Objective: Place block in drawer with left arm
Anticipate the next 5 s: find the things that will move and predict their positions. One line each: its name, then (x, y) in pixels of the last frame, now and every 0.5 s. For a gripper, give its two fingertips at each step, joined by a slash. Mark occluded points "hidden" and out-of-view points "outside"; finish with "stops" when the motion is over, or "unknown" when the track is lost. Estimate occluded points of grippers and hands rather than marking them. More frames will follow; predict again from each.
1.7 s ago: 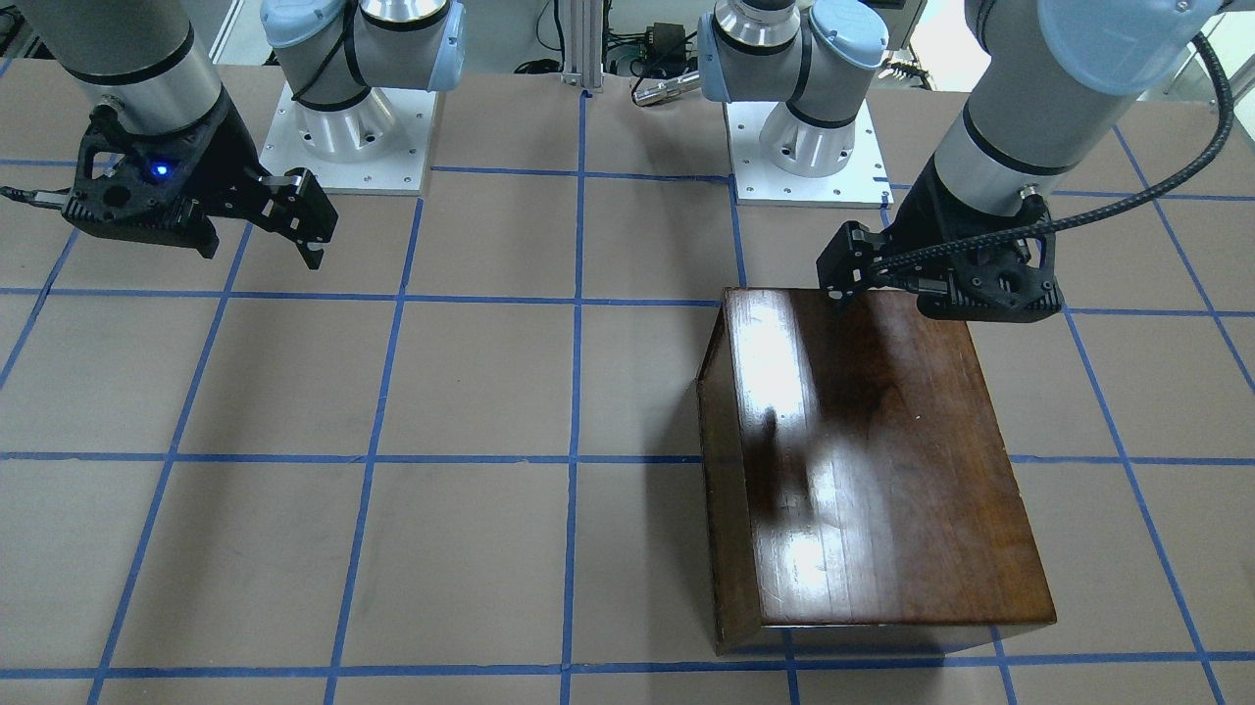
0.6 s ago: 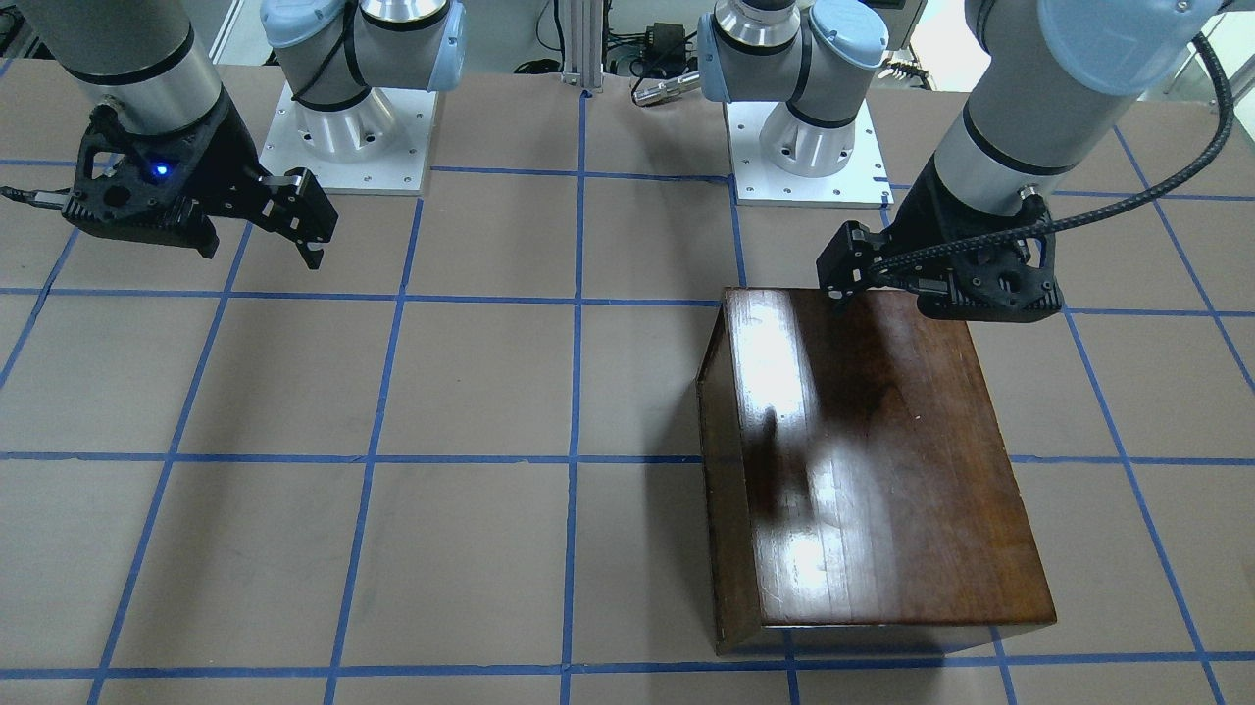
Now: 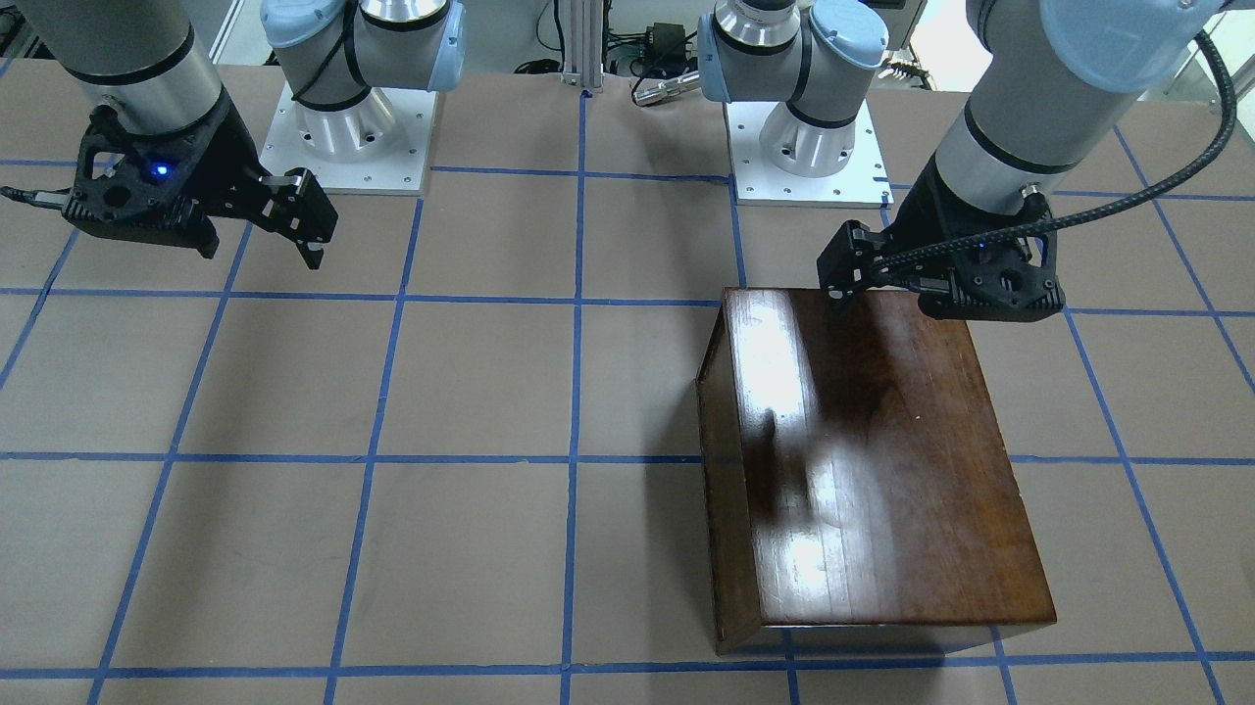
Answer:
robot's left gripper: (929, 314)/(836, 311) (940, 317)/(847, 315) (1081, 345)/(990, 348) (1172, 393)/(1087, 392) (1162, 433)/(1089, 432) (1110, 458)/(1048, 455) (1072, 462)/(1015, 458) (1056, 463)/(1000, 457) (1050, 468)/(995, 461) (1047, 469)/(993, 464) (1059, 472)/(1003, 466)

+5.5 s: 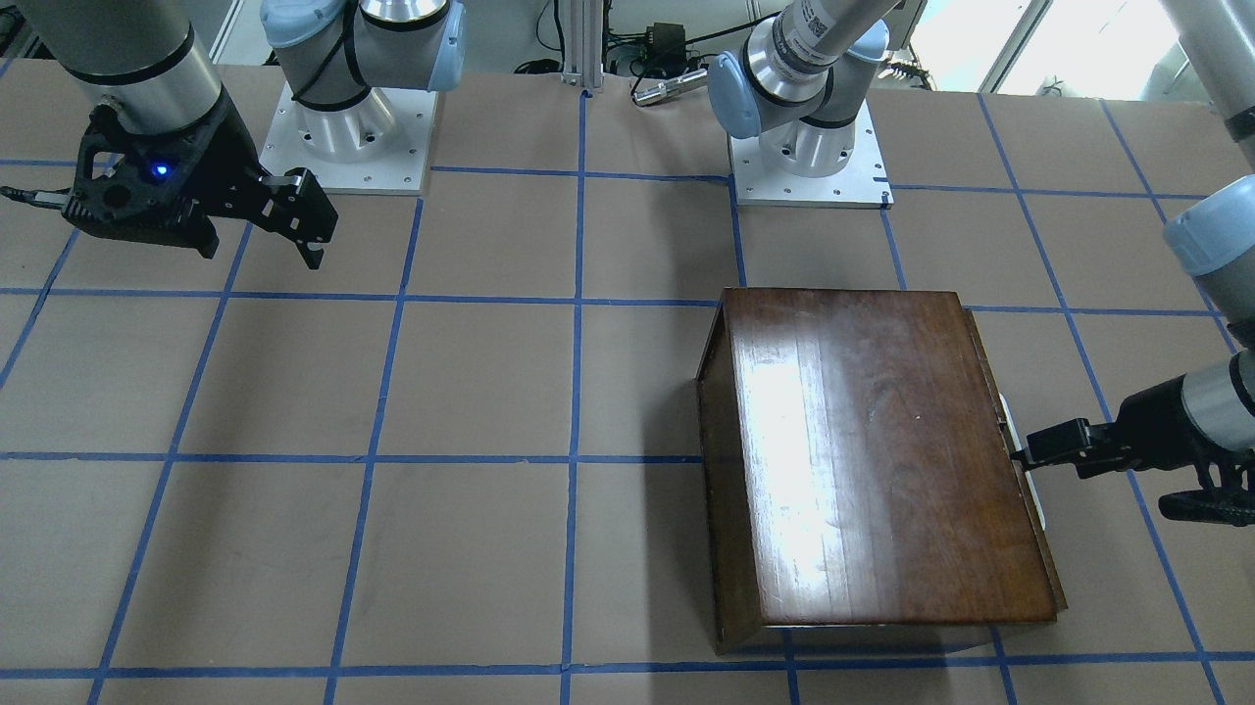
wooden drawer: (918, 462) (930, 462) (942, 462) (947, 462) (958, 462) (971, 462) (983, 462) (991, 462) (1006, 462) (1015, 462) (1016, 462)
robot's left gripper: (1072, 471)/(1013, 466) (1090, 471)/(1027, 467) (1108, 471)/(1043, 467) (1115, 473)/(1048, 470) (1129, 477)/(1060, 472) (1141, 477)/(1069, 473) (1153, 475)/(1081, 472) (1166, 477)/(1093, 474) (1175, 478)/(1101, 473) (1187, 474)/(1114, 468) (1194, 471)/(1119, 466)

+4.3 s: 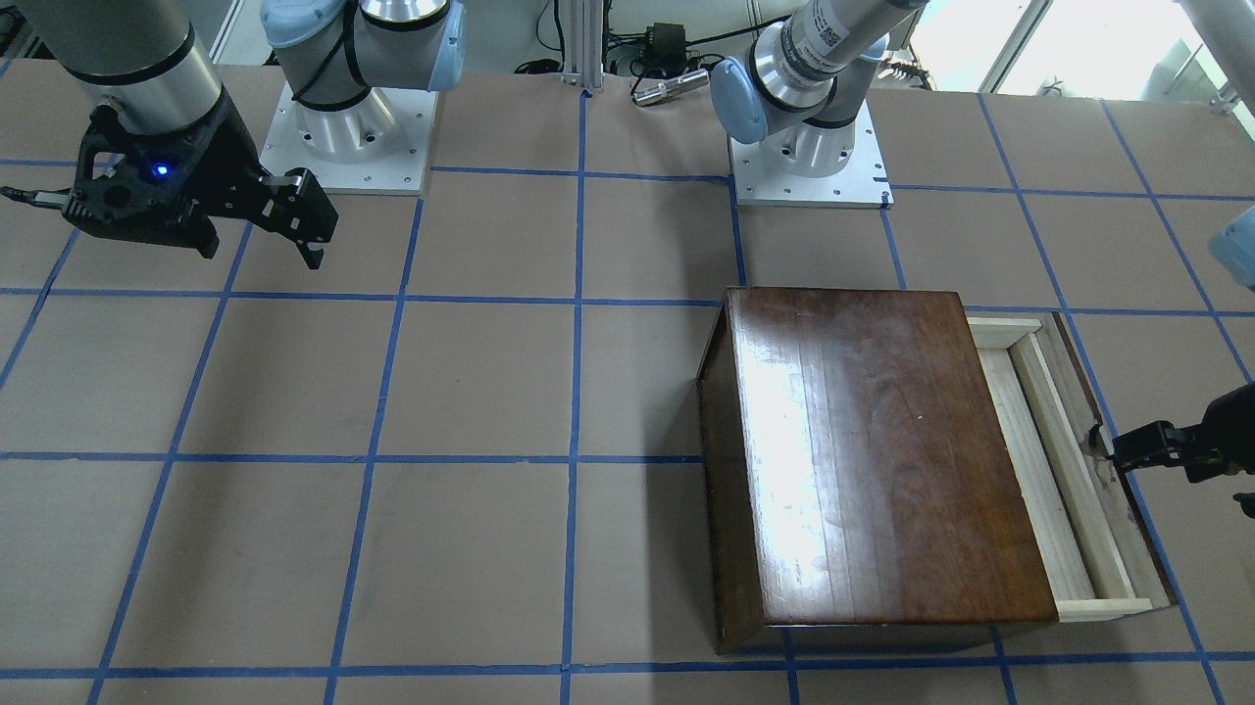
robot's left gripper: (1185, 475)/(1111, 470) (1189, 472)/(1115, 468) (1207, 469)/(1131, 464) (1242, 470)/(1163, 465) outside/(1234, 490) outside outside outside outside outside outside

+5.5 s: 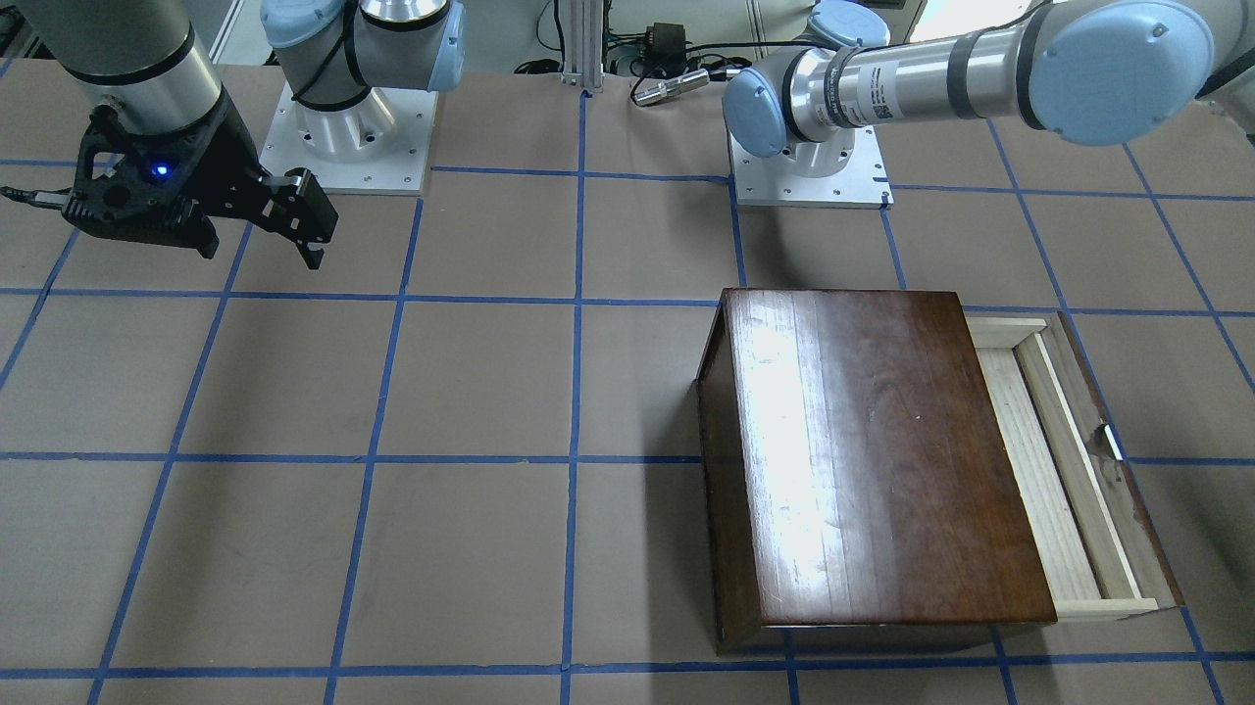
yellow block: hidden hidden hidden (1196, 469) (1120, 466) (1062, 464) (1047, 463) stops
robot's left gripper: outside outside outside (1181, 462)/(1137, 463) (1100, 447)/(1061, 452) (1077, 469)/(1036, 469) (1059, 466)/(1018, 466) (1079, 456)/(1013, 457) (1114, 420)/(1041, 421) (1120, 378)/(1037, 380) (1027, 361)/(939, 371)

